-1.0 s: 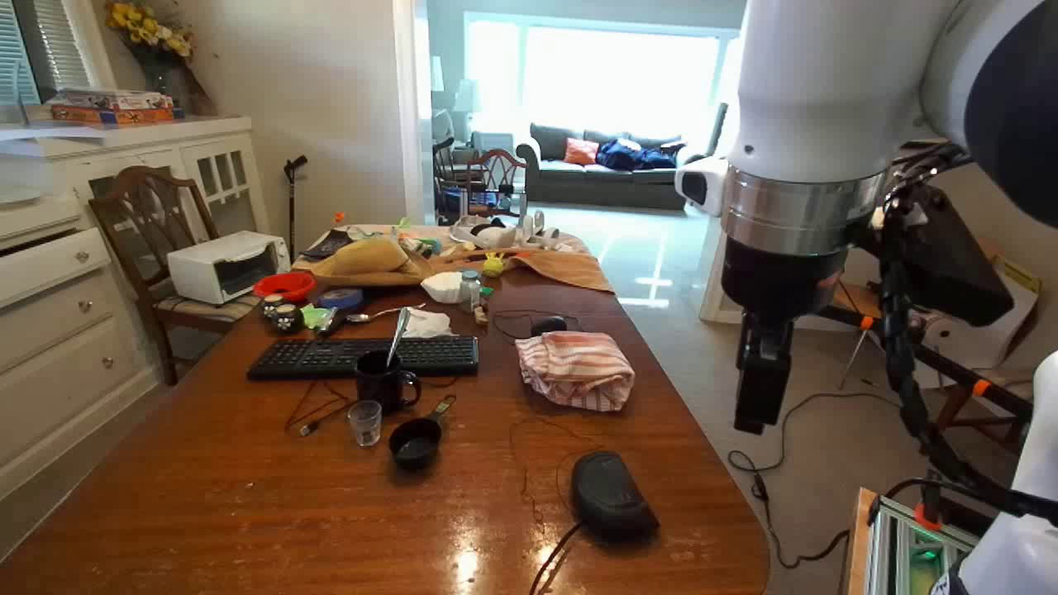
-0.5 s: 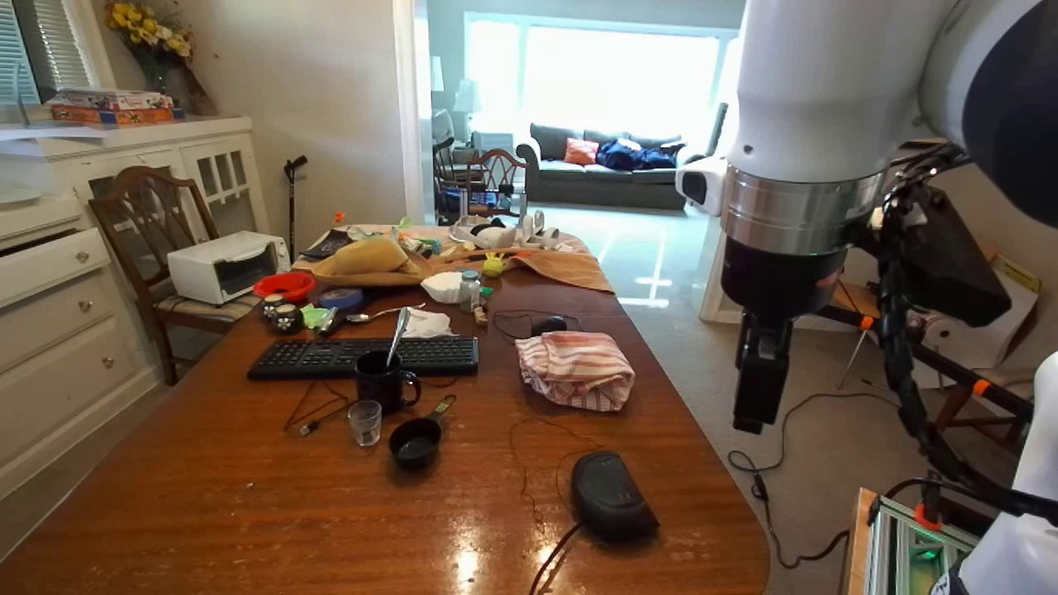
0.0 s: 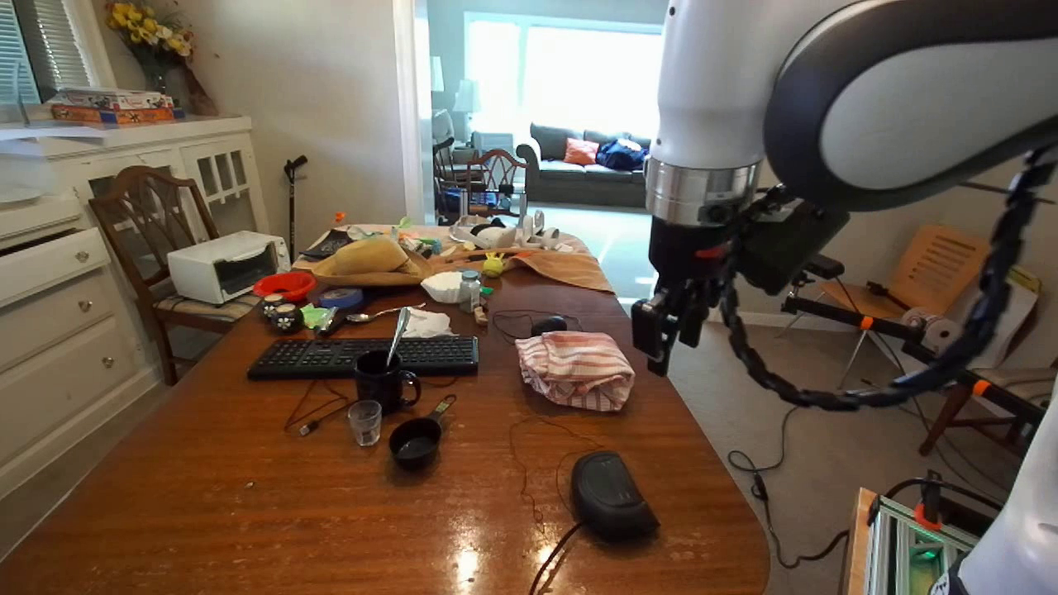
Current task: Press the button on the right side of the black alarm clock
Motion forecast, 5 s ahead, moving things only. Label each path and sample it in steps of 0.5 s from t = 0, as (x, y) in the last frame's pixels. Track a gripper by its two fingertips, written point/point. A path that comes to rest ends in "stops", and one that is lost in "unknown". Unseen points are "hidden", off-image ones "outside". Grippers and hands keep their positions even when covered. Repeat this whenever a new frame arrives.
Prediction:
gripper: (686, 341)/(657, 368) (629, 345)/(623, 347) (639, 381)/(638, 381) (645, 404)/(645, 404) (648, 421)/(647, 421) (622, 442)/(621, 442) (610, 451)/(609, 451) (607, 460)/(606, 460) (606, 460)/(605, 460) (606, 460)/(605, 460) (597, 433)/(596, 434)

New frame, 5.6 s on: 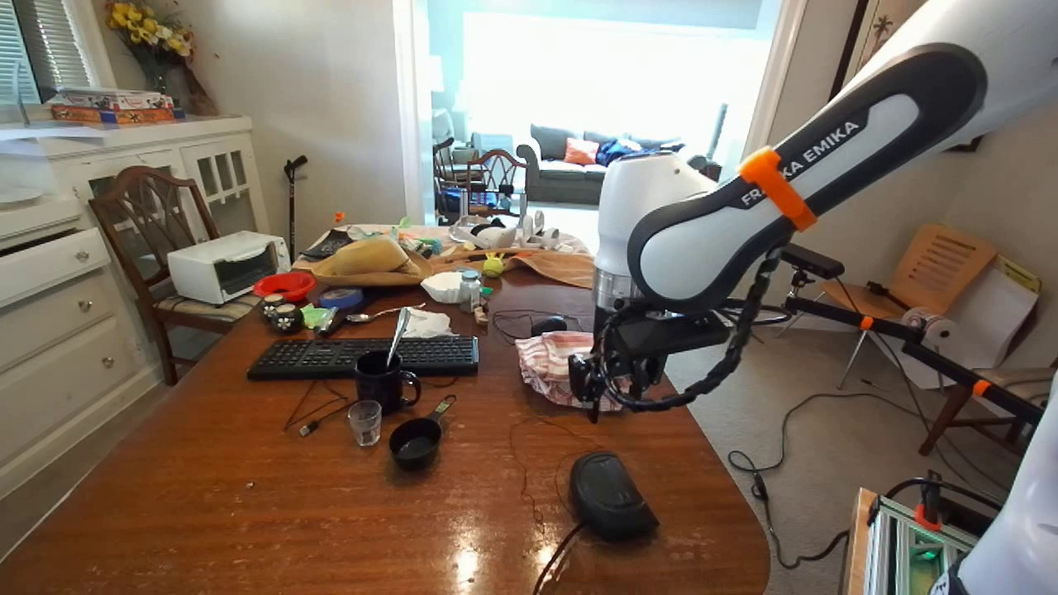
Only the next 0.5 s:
gripper: (631, 409)/(595, 418) (657, 387)/(609, 408)

